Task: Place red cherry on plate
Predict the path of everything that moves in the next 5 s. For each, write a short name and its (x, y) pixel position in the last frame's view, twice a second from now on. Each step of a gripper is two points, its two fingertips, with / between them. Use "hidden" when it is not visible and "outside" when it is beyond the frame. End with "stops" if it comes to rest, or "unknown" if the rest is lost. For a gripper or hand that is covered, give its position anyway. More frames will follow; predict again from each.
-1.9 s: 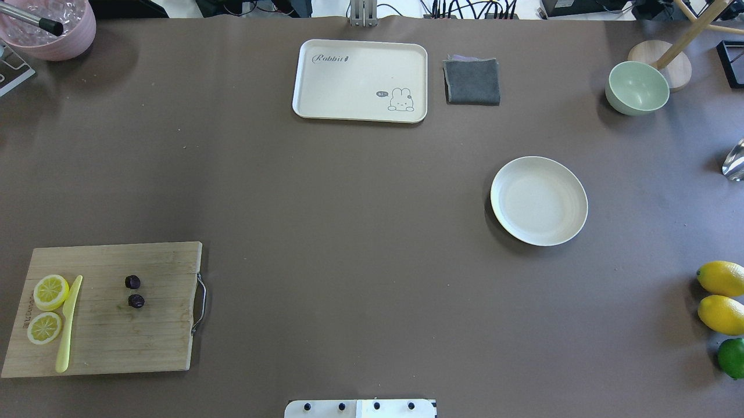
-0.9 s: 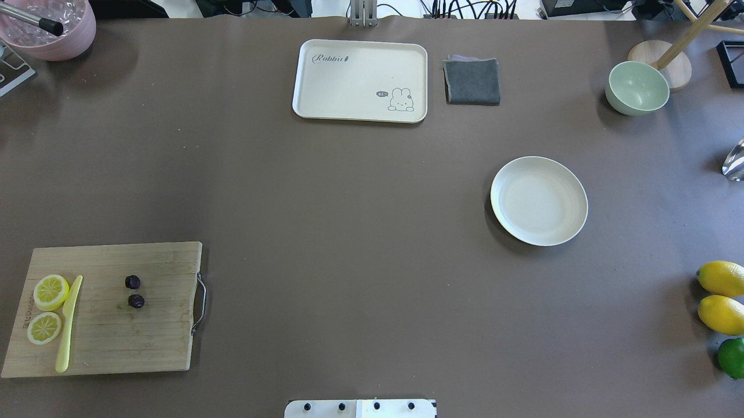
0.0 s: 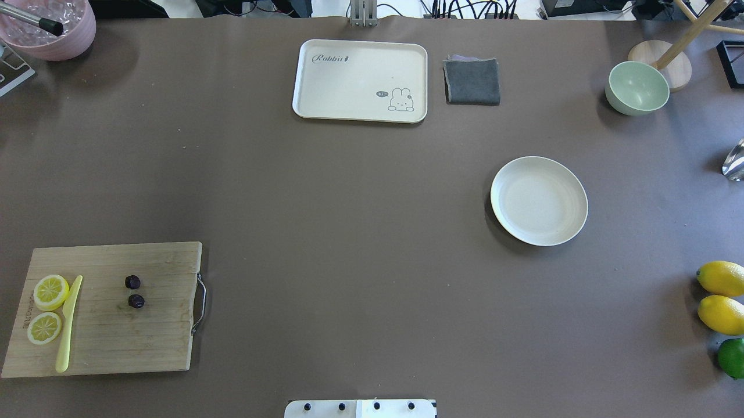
round cream plate: (539, 201) (539, 201) (539, 201) (539, 201) (539, 201) (539, 201) (534, 203) (475, 198) (418, 222) (377, 244) (372, 248)
robot's left gripper: outside outside outside outside outside outside outside outside (3, 232)/(42, 222) (78, 272)/(115, 260) (111, 285)/(146, 274)
robot's right gripper: outside outside (676, 210)/(707, 196) (610, 206)/(644, 195) (577, 191)/(610, 182) (575, 193)/(592, 188) (572, 192)/(574, 191) (518, 190)/(520, 190) (447, 223)/(448, 223) (423, 242)/(425, 242) (419, 247)/(421, 247)

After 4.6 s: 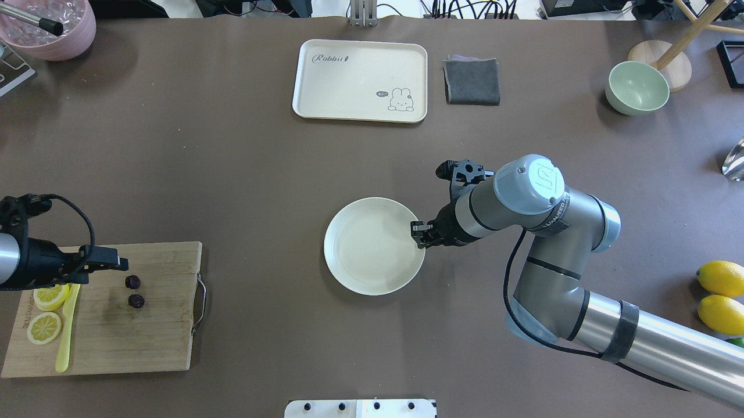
pair of dark red cherries: (134, 291) (134, 291) (134, 292) (135, 292) (164, 281) (192, 271) (258, 259) (351, 248) (372, 258) stops
robot's left gripper: (89, 277)/(126, 265) (114, 285)/(147, 275) (124, 283)/(146, 277) (130, 282)/(143, 278) (136, 281)/(141, 279) (163, 270)/(168, 268) (271, 230)/(277, 228) (346, 234)/(352, 232) (364, 247)/(370, 245) (341, 248)/(371, 232) (223, 181)/(268, 168)
robot's right gripper: (421, 244)/(423, 244) (419, 247)/(421, 247) (413, 247)/(422, 247) (403, 232)/(440, 235) (410, 221)/(449, 225) (468, 203)/(506, 207) (550, 198)/(586, 197) (589, 202)/(625, 199) (595, 204)/(632, 199) (609, 204)/(645, 201) (633, 192)/(670, 188)

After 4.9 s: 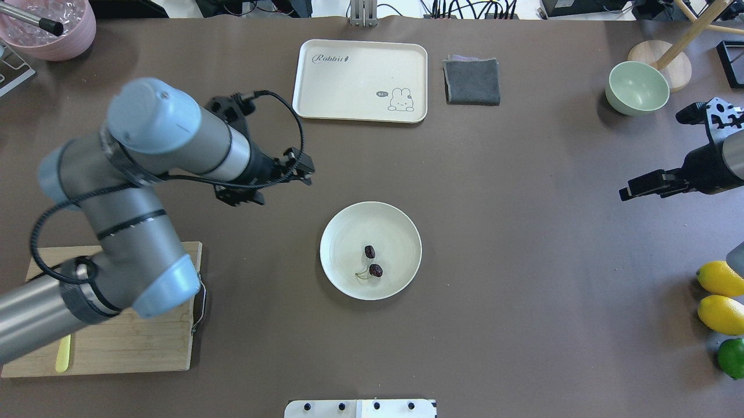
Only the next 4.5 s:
robot's left gripper: (259, 198)/(302, 181) (63, 139)/(114, 144) outside outside outside outside outside stops
robot's right gripper: (623, 196)/(660, 193) (685, 175)/(723, 167) outside outside outside outside outside outside outside outside

